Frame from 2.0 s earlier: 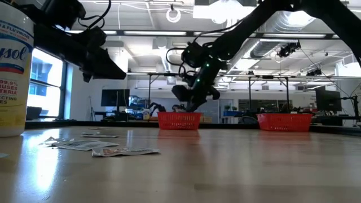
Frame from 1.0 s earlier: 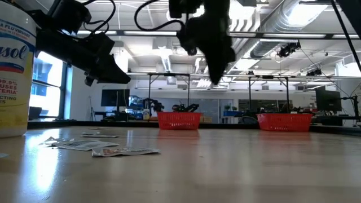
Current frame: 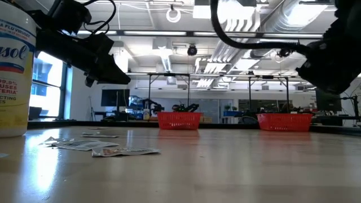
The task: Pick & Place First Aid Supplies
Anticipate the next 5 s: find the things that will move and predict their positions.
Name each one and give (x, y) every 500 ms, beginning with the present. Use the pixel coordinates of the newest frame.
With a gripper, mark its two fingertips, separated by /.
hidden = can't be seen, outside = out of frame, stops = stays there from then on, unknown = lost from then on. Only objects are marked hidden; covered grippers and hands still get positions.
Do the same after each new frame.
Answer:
robot's left gripper: (129, 82)/(130, 80) (129, 81)/(130, 80) (129, 81)/(130, 80) (129, 81)/(130, 80) (129, 81)/(130, 80) (129, 81)/(130, 80) (129, 81)/(130, 79) (130, 79)/(132, 78) (110, 109)/(114, 108) (101, 125)/(109, 124) (98, 126)/(105, 126)
robot's right gripper: outside outside outside outside (258, 74)/(258, 74) (259, 101)/(259, 101) (272, 114)/(276, 113) (237, 85)/(243, 84) (205, 57)/(208, 60) (213, 66)/(216, 70) (214, 66)/(217, 70)

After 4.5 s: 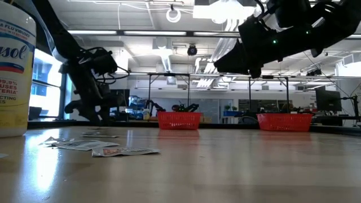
small grey-white sachet: (98, 129) (98, 128) (98, 128) (108, 125) (143, 98) (164, 75) (163, 74) (170, 85) (246, 81) (281, 108) hidden
robot's left gripper: (101, 125)/(109, 124) (98, 126)/(105, 126) (96, 129)/(101, 129) (105, 126)/(105, 126) (148, 98)/(148, 98) (168, 69)/(168, 69) (169, 67)/(169, 67) (166, 65)/(168, 64) (139, 79)/(143, 78) (139, 89)/(144, 88) (140, 91)/(144, 90)
robot's right gripper: (213, 66)/(216, 70) (214, 66)/(217, 70) (215, 69)/(218, 73) (215, 71)/(218, 75) (214, 71)/(218, 77) (182, 66)/(186, 77) (168, 67)/(169, 70) (172, 79)/(172, 80) (244, 75)/(244, 75) (279, 103)/(279, 103) (281, 111)/(281, 111)

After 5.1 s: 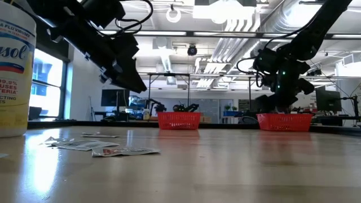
white sachet with orange print: (91, 133) (91, 133) (91, 133) (91, 133) (95, 133) (110, 133) (125, 133) (126, 133) (127, 133) (126, 133) (121, 133)
robot's left gripper: (141, 91)/(145, 89) (139, 89)/(141, 86) (103, 100)/(101, 99) (109, 107)/(103, 106) (100, 128)/(92, 128) (122, 130)/(117, 133) (131, 122)/(130, 121) (134, 123)/(134, 124) (134, 121)/(139, 123) (128, 133)/(133, 135) (127, 131)/(127, 131)
robot's right gripper: (281, 111)/(281, 111) (271, 113)/(275, 112) (239, 92)/(246, 93) (219, 69)/(224, 71) (218, 67)/(223, 70) (218, 68)/(223, 70) (221, 74)/(226, 76) (226, 80)/(230, 83) (226, 80)/(230, 82) (224, 77)/(228, 80) (223, 77)/(228, 80)

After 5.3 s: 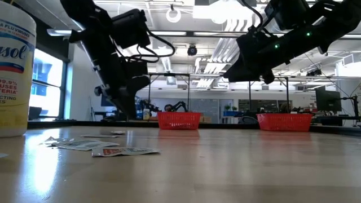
white sachet with orange print: (118, 133) (117, 133) (116, 133) (115, 133) (119, 132) (129, 133) (131, 133) (132, 133) (137, 133) (144, 130) (153, 113)
robot's left gripper: (134, 118)/(134, 118) (124, 121)/(126, 121) (117, 121)/(113, 124) (115, 132)/(112, 136) (110, 142)/(110, 142) (133, 123)/(133, 123) (133, 122)/(132, 122) (134, 133)/(131, 135) (139, 144)/(139, 144) (150, 133)/(150, 133) (158, 114)/(158, 114)
robot's right gripper: (223, 77)/(228, 80) (223, 79)/(228, 82) (224, 80)/(228, 83) (224, 79)/(228, 83) (223, 79)/(227, 82) (219, 69)/(222, 72) (219, 66)/(222, 70) (219, 66)/(222, 70) (219, 65)/(221, 68) (202, 63)/(201, 67) (171, 104)/(171, 101)

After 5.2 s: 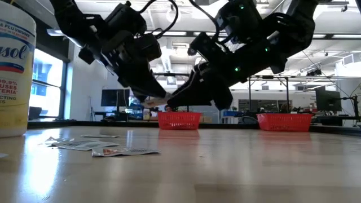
white sachet with orange print: (157, 101) (160, 92) (163, 86) (186, 89) (258, 86) (283, 108) hidden hidden hidden hidden hidden
flat white sachet: (100, 136) (100, 136) (100, 136) (100, 136) (100, 136) (100, 136) (100, 136) (100, 136) (109, 136) (147, 136) (164, 136)
robot's left gripper: (165, 97)/(165, 97) (172, 81)/(172, 81) (171, 75)/(171, 75) (143, 81)/(140, 76) (130, 95)/(130, 94) (129, 105)/(131, 104) (125, 107)/(126, 106) (92, 113)/(87, 112) (94, 133)/(86, 133) (139, 134)/(135, 136) (156, 126)/(154, 127)
robot's right gripper: (168, 104)/(169, 99) (164, 94)/(165, 89) (162, 89)/(162, 89) (184, 97)/(184, 97) (263, 85)/(263, 85) (287, 113)/(287, 113) (281, 112)/(287, 108) (248, 89)/(254, 89) (231, 79)/(236, 82) (228, 74)/(230, 76) (204, 91)/(201, 92)

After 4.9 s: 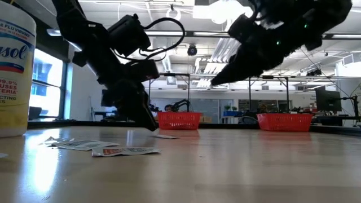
flat white sachet: (165, 136) (164, 136) (165, 136) (162, 136) (170, 135) (177, 134) (184, 135) (184, 135) (178, 135) (184, 135) (188, 135)
robot's left gripper: (155, 129)/(153, 130) (152, 130)/(151, 133) (153, 140)/(153, 143) (155, 139)/(155, 142) (155, 122)/(155, 124) (148, 120)/(149, 121) stops
robot's right gripper: (212, 82)/(210, 84) (170, 127)/(170, 122) (172, 135)/(170, 131) (169, 144)/(168, 140) (182, 155)/(182, 153) (182, 150)/(182, 150) (177, 120)/(177, 120) (177, 129)/(177, 128) (181, 149)/(181, 148) (182, 153)/(182, 153) (179, 126)/(179, 126)

